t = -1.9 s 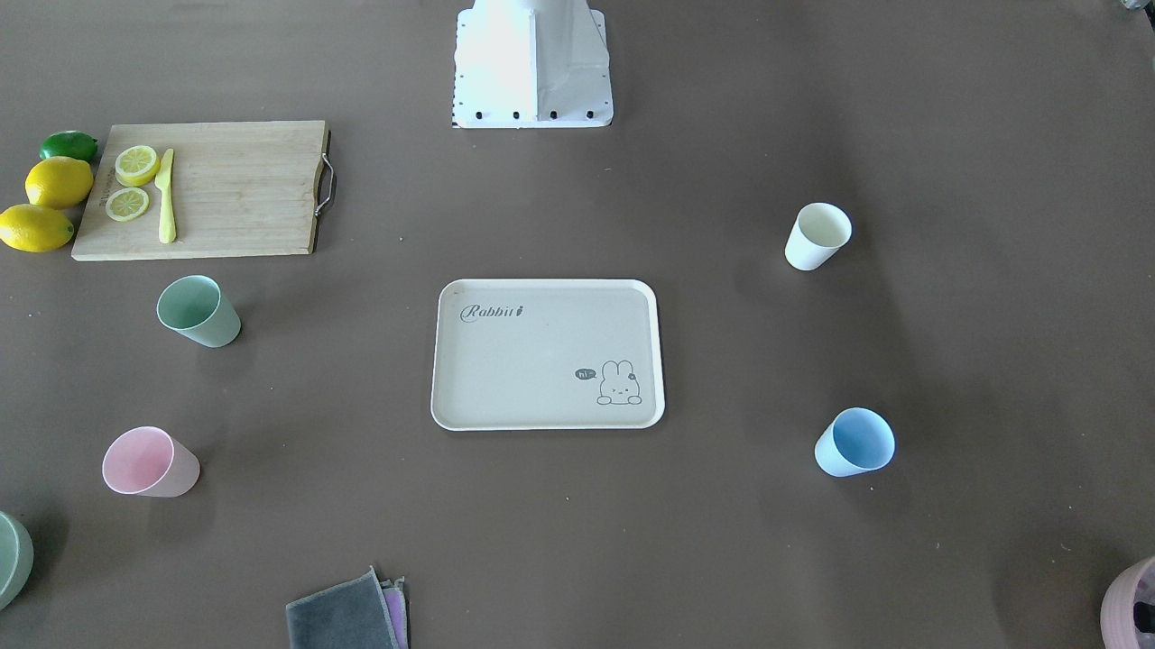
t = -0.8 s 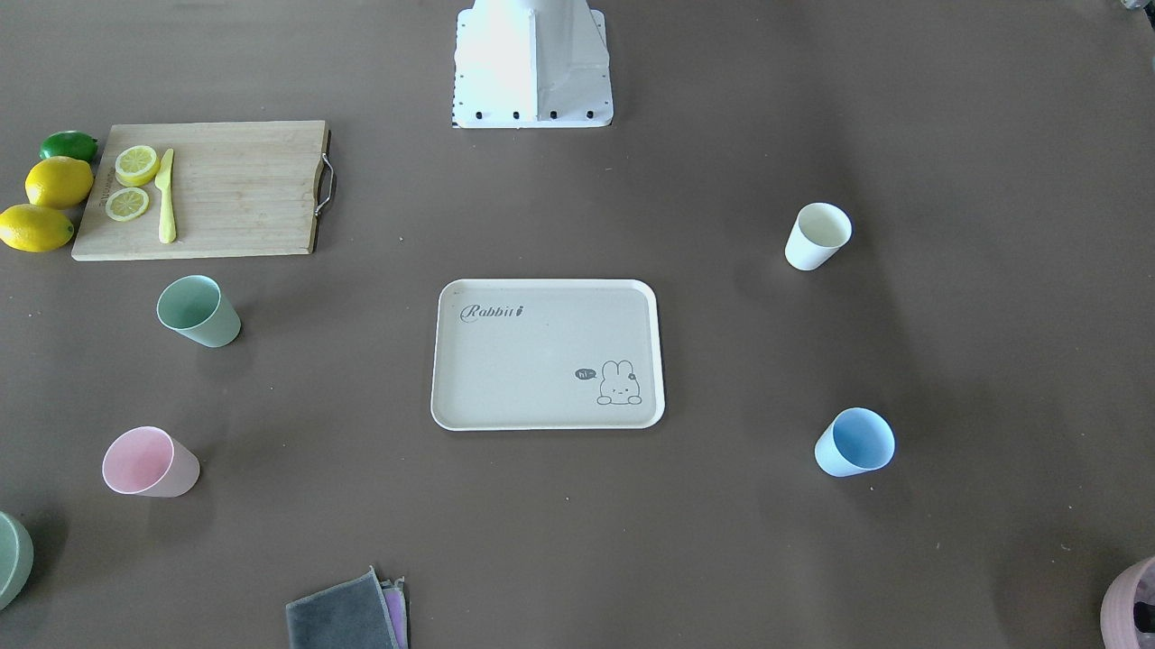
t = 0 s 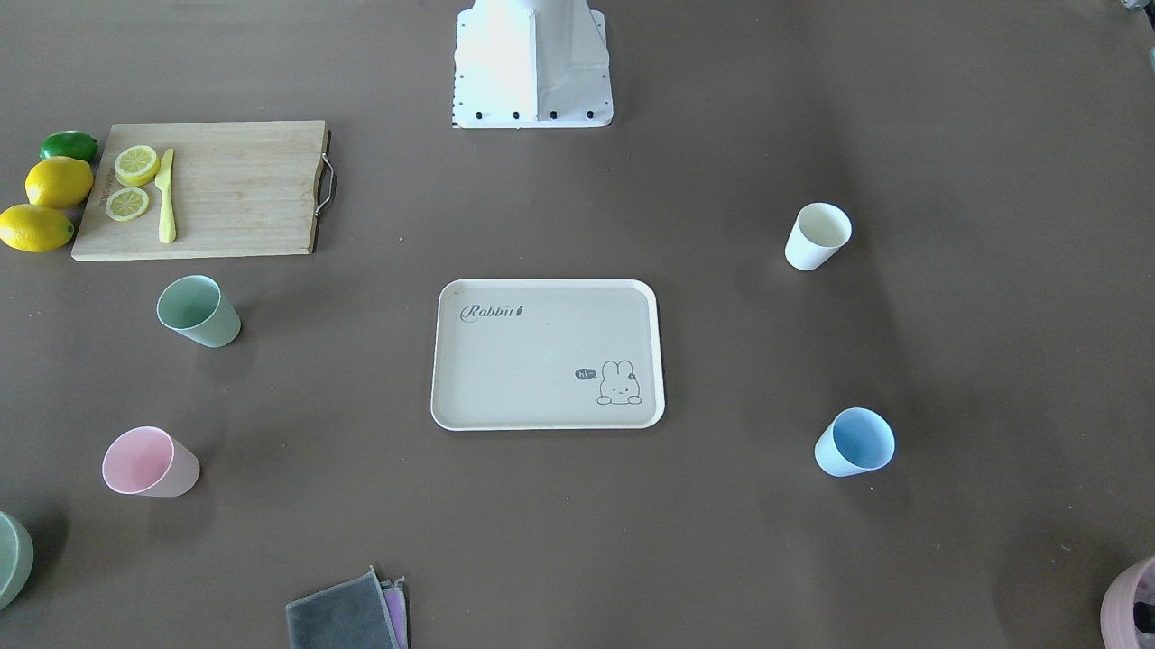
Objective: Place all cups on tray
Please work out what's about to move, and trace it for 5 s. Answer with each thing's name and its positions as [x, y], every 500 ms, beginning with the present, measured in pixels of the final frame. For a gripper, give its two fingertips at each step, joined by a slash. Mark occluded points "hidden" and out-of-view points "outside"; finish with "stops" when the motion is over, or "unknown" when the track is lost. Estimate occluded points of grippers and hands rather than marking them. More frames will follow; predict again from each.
green cup: [199, 310] [199, 310] [199, 310] [199, 310] [212, 311] [302, 317] [391, 323] [454, 326] [473, 325] stops
cream cup: [818, 236] [818, 236] [818, 236] [818, 236] [818, 236] [818, 236] [818, 236] [816, 236] [813, 236] [766, 260] [704, 291]
robot's left gripper: outside outside outside outside outside/[1136, 239] [1072, 233]/[1021, 233] [953, 231]/[902, 234] [883, 231]/[836, 233] [852, 236]/[825, 237] [803, 246]/[802, 246] [727, 286]/[725, 286]
robot's right gripper: outside [52, 261]/outside [165, 301]/[100, 318] [190, 313]/[133, 326] [183, 321]/[167, 325] [259, 337]/[257, 337] [393, 332]/[391, 333] [440, 327]/[438, 328] [465, 320]/[434, 323] [399, 336]/[337, 339] [228, 380]/[161, 387]

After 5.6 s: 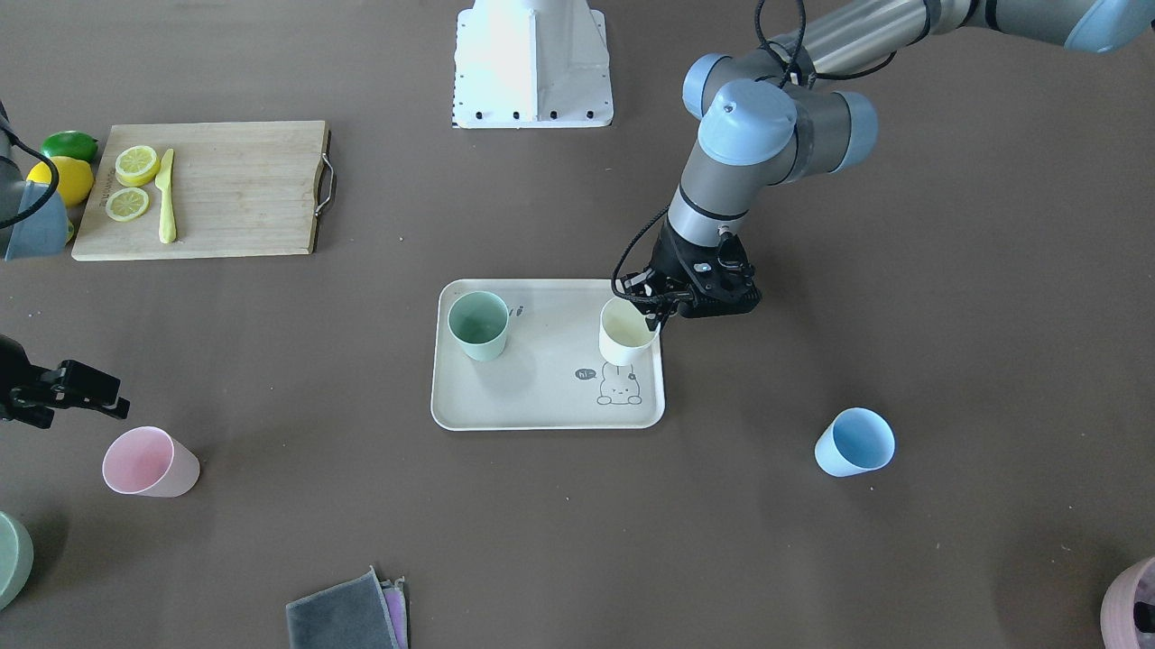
pink cup: [150, 462] [149, 461] [148, 460] [171, 454] [263, 429] [356, 405] [443, 370] [458, 372] stops
blue cup: [854, 442] [854, 442] [854, 442] [854, 442] [854, 442] [854, 442] [837, 442] [758, 434] [650, 399] [597, 386] [565, 381]
robot's left gripper: [655, 326]/[652, 326] [654, 327]/[610, 329] [698, 309]/[635, 310] [869, 338]/[799, 335] [952, 411]/[880, 416] [936, 444]/[868, 450] [864, 444]/[847, 446] [789, 441]/[787, 441] [667, 402]/[665, 402] [598, 378]/[596, 378] [628, 379]/[596, 383]
robot's right gripper: [127, 411]/[57, 420] [125, 443]/[55, 447] [136, 456]/[86, 456] [138, 453]/[124, 453] [214, 451]/[210, 451] [360, 406]/[357, 406] [424, 372]/[421, 372] [443, 371]/[429, 371] [448, 378]/[387, 379] [434, 383]/[370, 383] [372, 399]/[307, 398]

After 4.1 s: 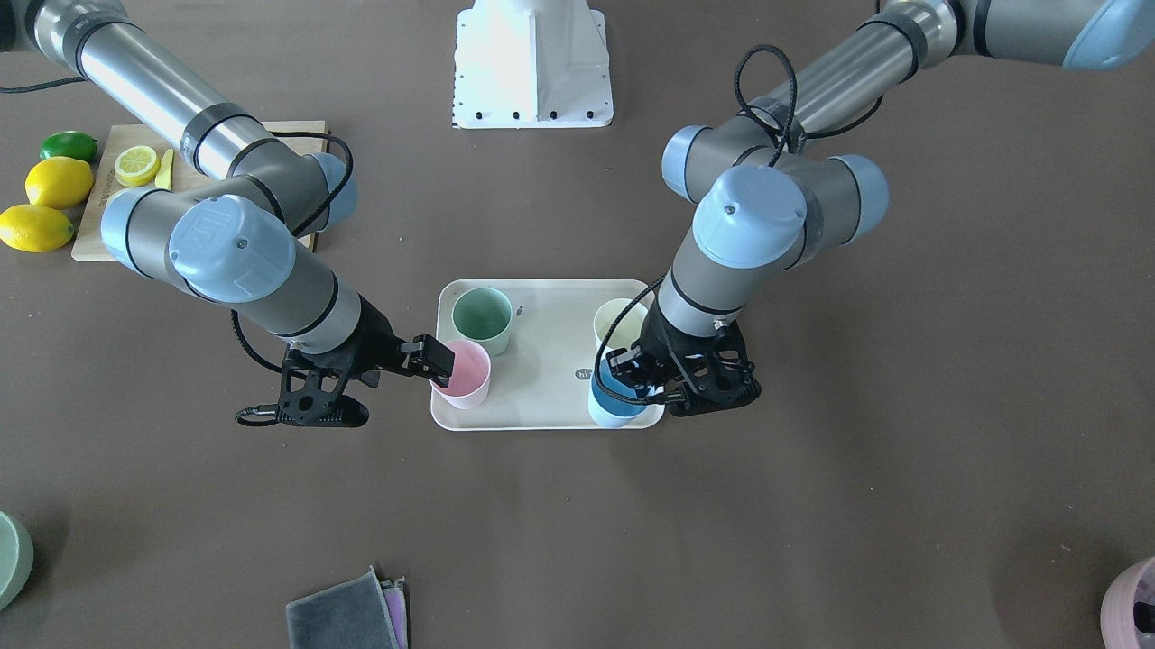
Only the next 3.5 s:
blue cup: [621, 389] [589, 385] [559, 380] stops
robot's left gripper: [642, 393]/[640, 393] [589, 377]/[586, 377] [676, 376]/[630, 381] [950, 328]/[872, 323] outside/[1150, 253] outside stops
robot's right gripper: [444, 380]/[380, 381] [431, 383]/[367, 383] [325, 407]/[259, 406] [102, 396]/[34, 404] outside outside outside outside

